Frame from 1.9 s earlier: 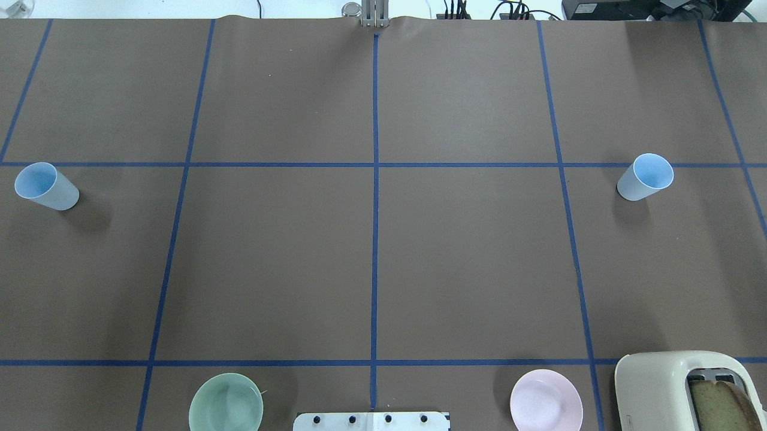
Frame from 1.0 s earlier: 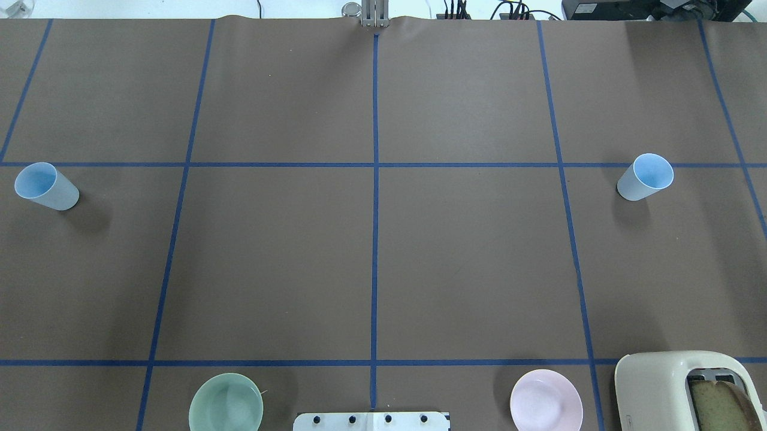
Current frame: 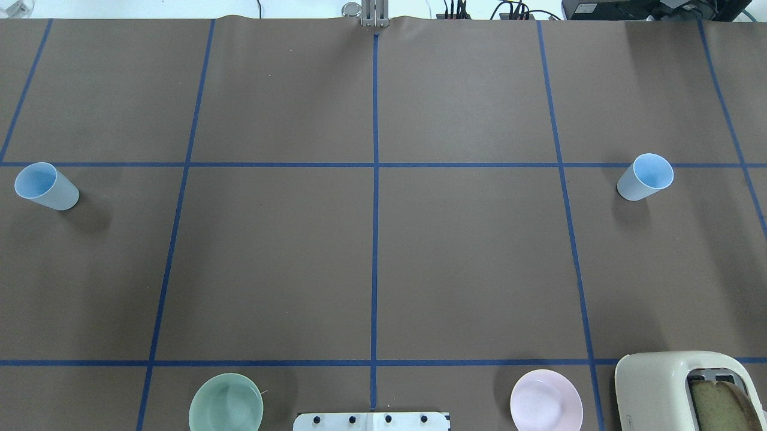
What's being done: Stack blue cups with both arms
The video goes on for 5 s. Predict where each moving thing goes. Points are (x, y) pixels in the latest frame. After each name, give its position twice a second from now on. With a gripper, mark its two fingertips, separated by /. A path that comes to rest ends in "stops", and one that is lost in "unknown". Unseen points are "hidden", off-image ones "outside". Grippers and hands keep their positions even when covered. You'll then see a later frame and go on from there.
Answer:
light blue cup: (47, 187) (47, 187) (47, 187) (47, 187) (47, 187) (47, 187) (47, 187) (47, 187) (47, 185) (75, 179) (137, 168)
robot's left gripper: outside outside outside/(12, 139) outside/(35, 149) (2, 149)/(40, 159) outside/(33, 169) outside/(37, 173) (4, 168)/(40, 177) (16, 172)/(39, 178) (32, 174)/(34, 174) (61, 152)/(63, 153)

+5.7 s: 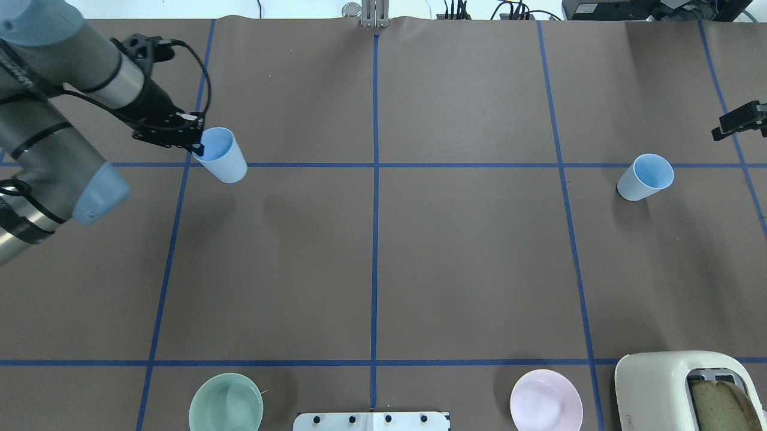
light blue cup: (221, 154) (285, 178) (313, 189) (330, 194) (336, 196) (336, 196) (336, 198) (336, 198) (340, 205) (345, 213) (352, 216)
light blue cup: (645, 177) (645, 177) (645, 177) (645, 177) (645, 177) (645, 177) (645, 177) (644, 176) (631, 167) (619, 158) (607, 148)
robot's left gripper: (198, 151)/(200, 151) (269, 178)/(270, 178) (303, 193)/(305, 193) (314, 194)/(316, 194) (315, 194)/(317, 194) (315, 196)/(317, 195) (315, 196)/(317, 196) (315, 197)/(317, 196) (315, 197)/(317, 197) (321, 210)/(323, 210) (336, 216)/(338, 216)
robot's right gripper: (717, 136)/(762, 132) (684, 136)/(728, 132) (660, 135)/(702, 133) (658, 141)/(698, 140) (655, 150)/(694, 150) (650, 162)/(689, 162) (648, 168)/(685, 168) (651, 170)/(674, 170) (659, 169)/(660, 169) (643, 160)/(644, 160) (624, 145)/(625, 145)

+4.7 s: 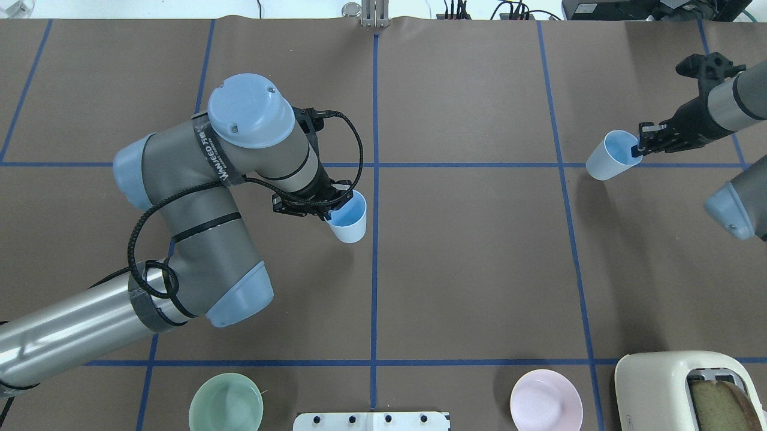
light blue cup: (346, 215) (356, 216) (364, 217) (367, 217) (368, 217) stops
light blue cup: (614, 154) (603, 144) (596, 136) (596, 136) (596, 136) (595, 136) (587, 133) (578, 130) (546, 124) (492, 136) (453, 155)
robot's left gripper: (327, 214)/(328, 214) (339, 218)/(340, 217) (346, 215)/(347, 215) (347, 215)/(349, 215) (349, 215)/(351, 215) (352, 216)/(354, 216) (348, 216)/(363, 214) (328, 215)/(371, 208) (249, 180)/(296, 174) (138, 135)/(185, 135) (46, 110)/(93, 117)
robot's right gripper: (634, 154)/(635, 154) (620, 140)/(621, 141) (615, 135)/(616, 135) (615, 135)/(616, 135) (615, 135)/(616, 135) (615, 136)/(616, 136) (615, 135)/(616, 136) (610, 135)/(611, 135) (568, 121)/(570, 122) (512, 136)/(514, 136) (463, 160)/(464, 160)

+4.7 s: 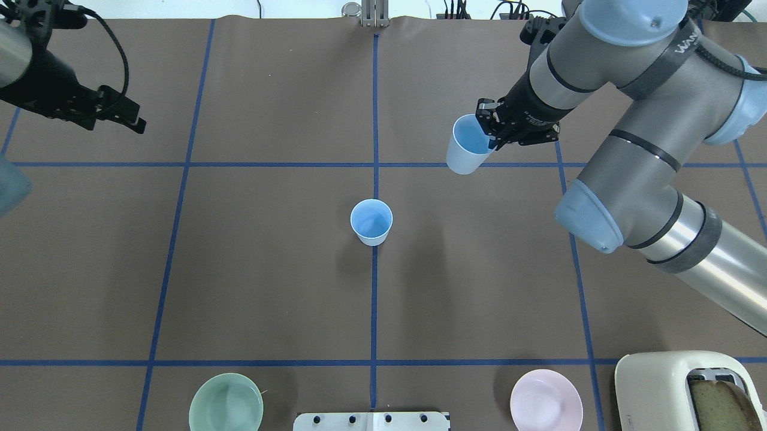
light blue cup: (470, 144) (441, 162) (412, 181) (388, 192) (378, 191) (374, 190) (373, 190) (371, 193) (370, 196) stops
robot's left gripper: (97, 124)/(143, 128) (22, 104)/(70, 112) outside/(17, 109) outside outside outside stops
robot's right gripper: (493, 145)/(494, 145) (446, 171)/(447, 171) (422, 189)/(424, 189) (412, 194)/(413, 195) (396, 190)/(398, 191) (398, 189)/(399, 190) (396, 190)/(397, 190) (392, 193)/(394, 193) (392, 196)/(393, 196) stops

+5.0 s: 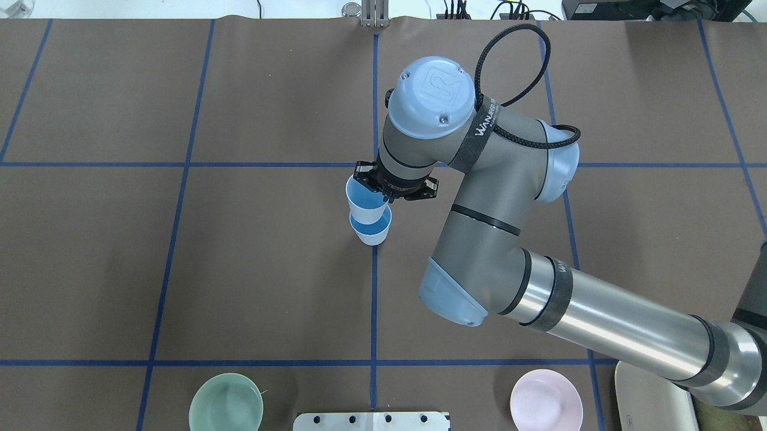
light blue cup: (367, 199) (369, 200) (373, 202) (375, 206) (374, 212) (373, 218) stops
robot's right gripper: (388, 198)/(389, 198) (390, 199)/(391, 199) (395, 201)/(396, 201) (393, 206)/(395, 206) (390, 208)/(392, 209) (383, 206)/(402, 210) (396, 179)/(446, 187) (543, 117)/(592, 113) (682, 107)/(731, 97) outside outside

